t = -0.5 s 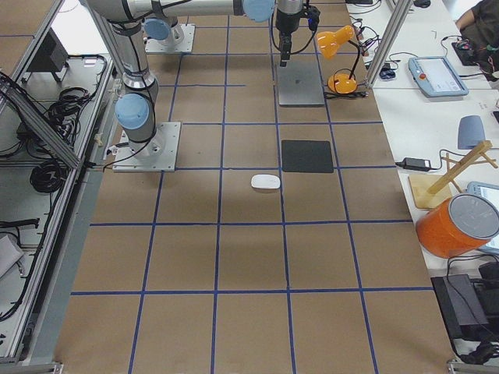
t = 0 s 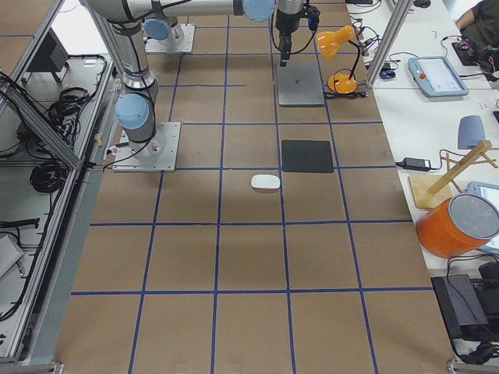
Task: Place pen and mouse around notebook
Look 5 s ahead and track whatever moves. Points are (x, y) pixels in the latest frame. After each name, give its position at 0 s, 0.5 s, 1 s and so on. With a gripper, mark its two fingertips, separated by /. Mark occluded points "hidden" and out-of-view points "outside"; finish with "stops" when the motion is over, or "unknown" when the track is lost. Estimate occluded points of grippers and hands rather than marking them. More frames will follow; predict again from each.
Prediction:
white computer mouse: (266, 182) (266, 182) (266, 182) (266, 182) (266, 182) (268, 180) (276, 176) (294, 160) (304, 153) (312, 148) (310, 149)
pink pen: hidden hidden (255, 14) (255, 14) (255, 14) (256, 14) (259, 13) (261, 24) (257, 44) (254, 59) hidden
left gripper: outside outside (253, 10)/(253, 5) (252, 13)/(252, 8) (251, 16)/(251, 12) (252, 17)/(252, 14) (256, 16)/(255, 13) (260, 27)/(257, 25) (259, 46)/(254, 44) (257, 64)/(251, 64) (258, 80)/(251, 80)
right gripper: (283, 66)/(284, 60) (281, 108)/(282, 101) (280, 150)/(281, 143) (278, 176)/(278, 169) (272, 186)/(273, 178) (269, 188)/(271, 179) (277, 183)/(278, 174) (295, 166)/(296, 158) (306, 159)/(306, 151) (314, 153)/(314, 145) (312, 152)/(312, 143)

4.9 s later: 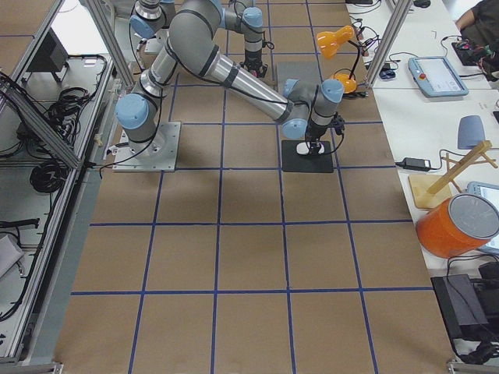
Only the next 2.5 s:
left gripper: (258, 81)/(251, 81) (261, 73)/(250, 72) (263, 65)/(250, 63) outside outside outside
right gripper: (313, 154)/(313, 146) (308, 133)/(310, 125) (304, 112)/(307, 105) (293, 88)/(295, 81) (286, 75)/(288, 68) (280, 64)/(281, 57)

